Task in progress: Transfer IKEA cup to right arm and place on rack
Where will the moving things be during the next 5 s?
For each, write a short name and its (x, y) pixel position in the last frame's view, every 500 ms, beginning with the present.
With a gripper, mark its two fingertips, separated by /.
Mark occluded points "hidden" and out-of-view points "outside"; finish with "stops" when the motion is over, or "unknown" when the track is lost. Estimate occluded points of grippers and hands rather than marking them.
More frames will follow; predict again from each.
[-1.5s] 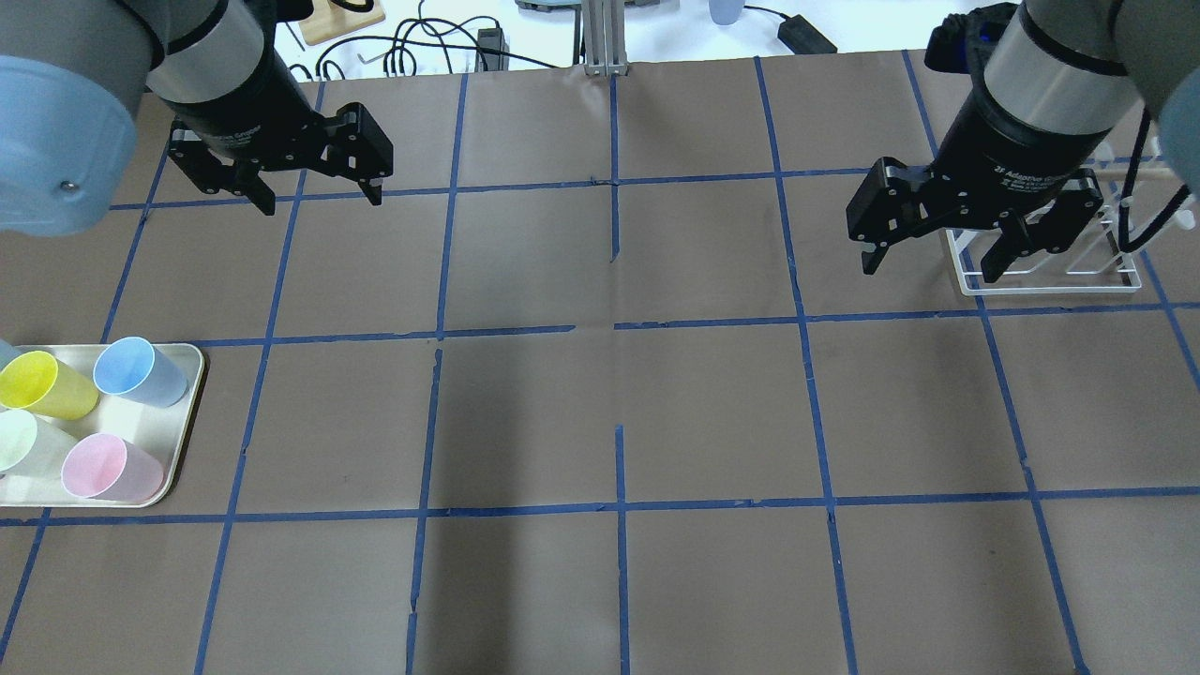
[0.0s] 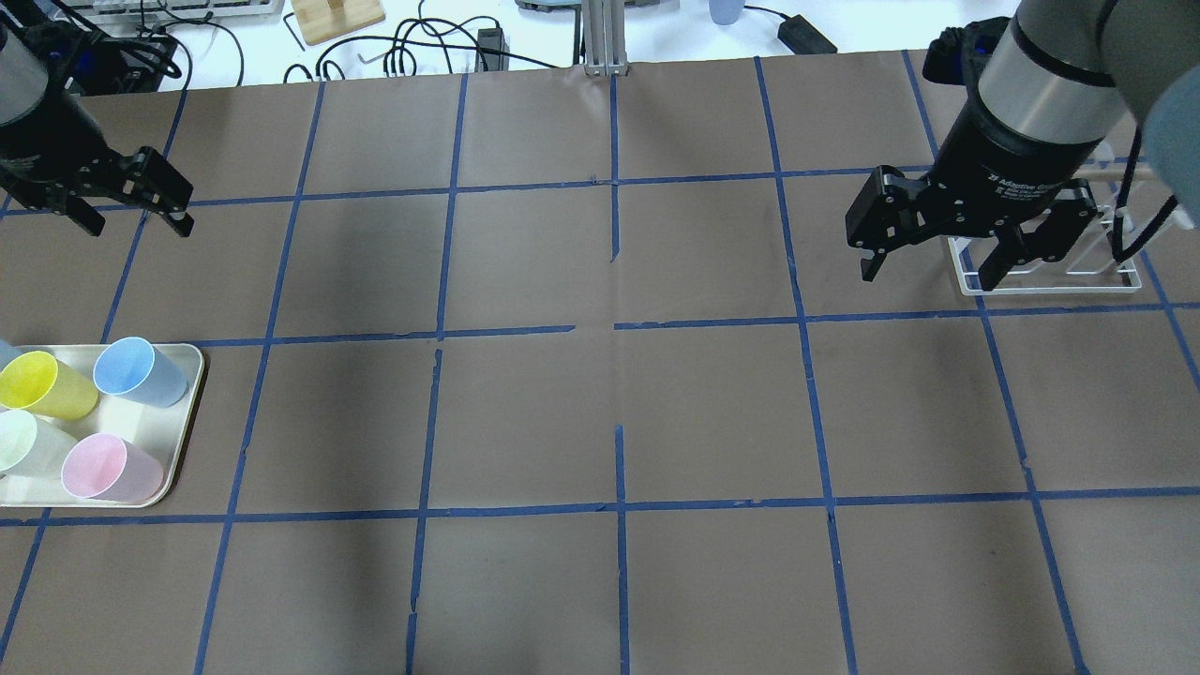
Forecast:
yellow plastic cup: (47, 384) (47, 384) (47, 384) (47, 384) (47, 384) (47, 384) (47, 384) (43, 379) (8, 339) (47, 300) (111, 238)
robot's left gripper: (103, 228)/(187, 227) (8, 254)/(72, 275) outside outside outside/(10, 372) (2, 358)/(23, 377) (20, 370)/(30, 380) (20, 370)/(21, 370) outside (2, 305)/(3, 305) (88, 258)/(88, 256)
robot's right gripper: (870, 273)/(977, 283) (868, 264)/(975, 274) (784, 212)/(877, 239) (671, 89)/(731, 167) (670, 43)/(690, 149) (636, 66)/(644, 174) (596, 79)/(607, 185) (608, 81)/(605, 183) stops

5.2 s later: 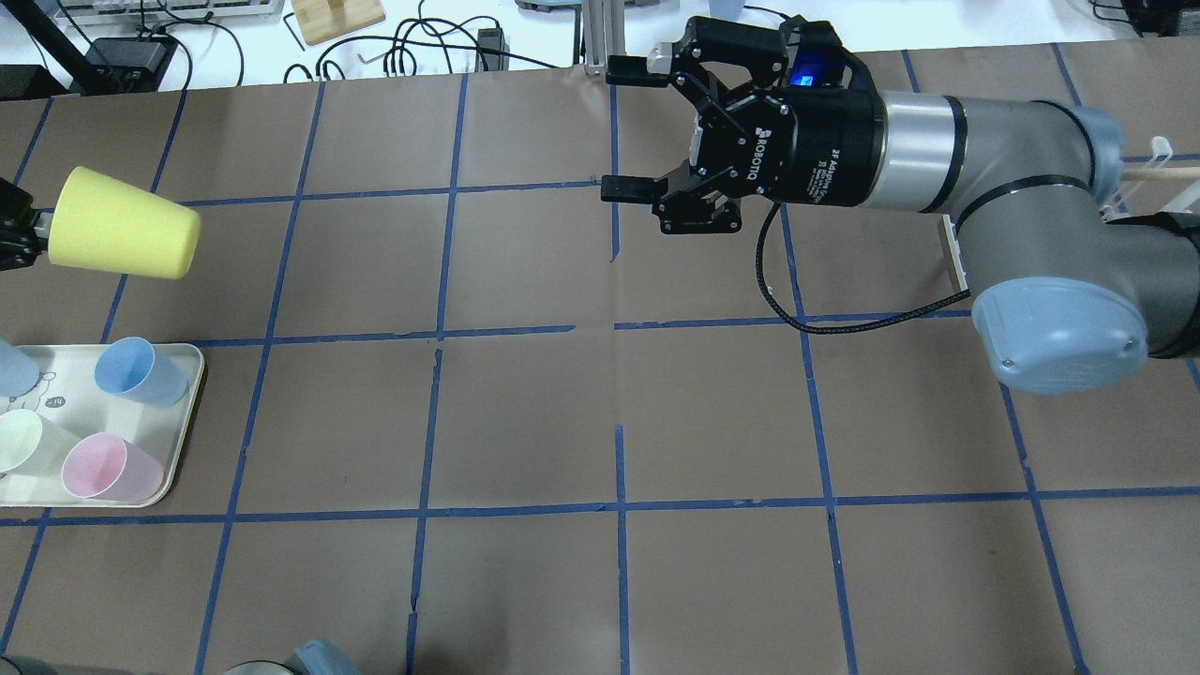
yellow plastic cup: (124, 225) (279, 101) (374, 73) (458, 72) (502, 103) (505, 105) (506, 105) (508, 105) (507, 105) (505, 103) (516, 91)
robot's left gripper: (150, 213)/(149, 211) (262, 140)/(261, 138) (394, 106)/(393, 104) (468, 137)/(468, 134) (479, 150)/(478, 147) (482, 152)/(481, 149) (484, 152)/(484, 150) (484, 152)/(484, 149) (484, 151)/(484, 149) (484, 171)/(480, 127) (464, 197)/(453, 79)
robot's right gripper: (608, 76)/(602, 184) (603, 79)/(599, 187) (593, 80)/(590, 189) (584, 52)/(577, 173) (582, 45)/(574, 168) (549, 66)/(548, 186) (541, 54)/(542, 176) (534, 62)/(535, 168) (531, 67)/(532, 161) (529, 69)/(530, 157) (536, 60)/(536, 150)

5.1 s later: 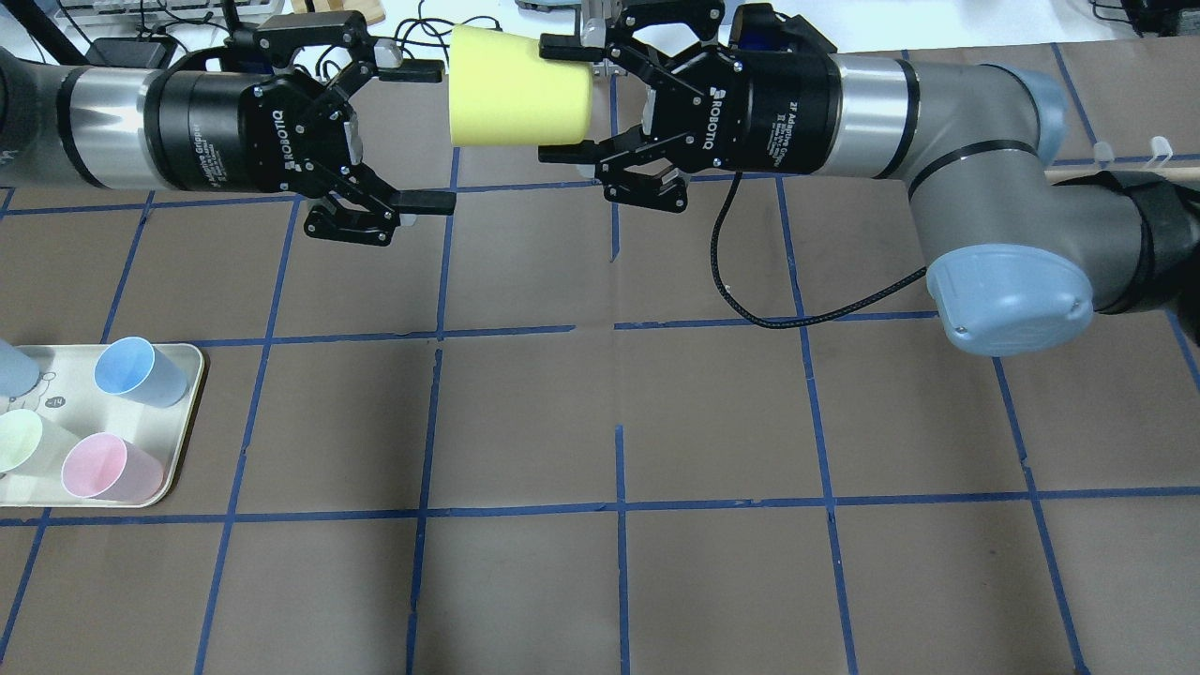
yellow plastic cup: (519, 88) (586, 54) (623, 72) (696, 170) (816, 219) (949, 240) (1064, 231) (1090, 209) (1080, 202) (1070, 211) (1060, 219)
robot's left gripper: (459, 198)/(449, 78) (363, 242)/(405, 146) (264, 242)/(347, 199) (312, 222)/(401, 207) (310, 213)/(402, 206) (302, 215)/(395, 203) (294, 214)/(389, 201) stops
robot's right gripper: (542, 54)/(541, 145) (609, 16)/(600, 108) (644, 55)/(648, 132) (690, 158)/(719, 210) (787, 227)/(836, 255) (924, 231)/(989, 231) (1050, 227)/(1115, 216) (1074, 205)/(1135, 191) (1063, 202)/(1120, 188) (1053, 209)/(1109, 196) (1044, 215)/(1098, 203)

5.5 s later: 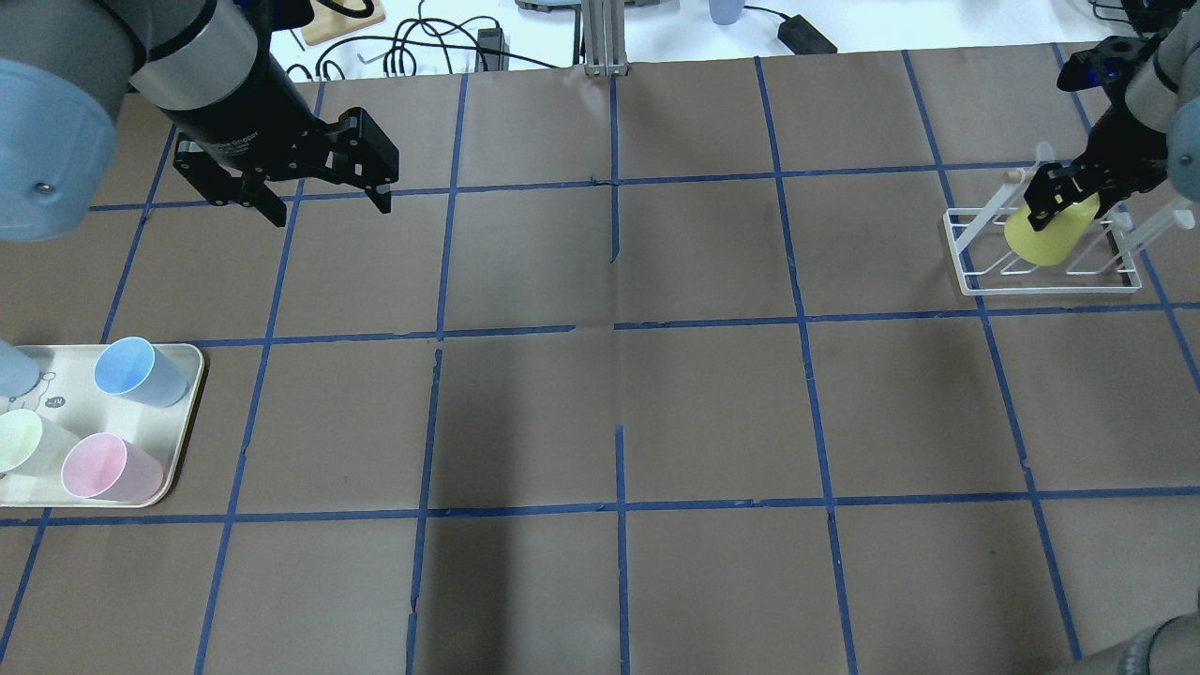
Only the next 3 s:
robot's right gripper: (1037, 223)/(1090, 212) (1031, 231)/(1085, 221) (1027, 227)/(1102, 213) (1048, 213)/(1132, 198) (959, 230)/(1057, 231) (854, 267)/(956, 265) (846, 277)/(950, 274)

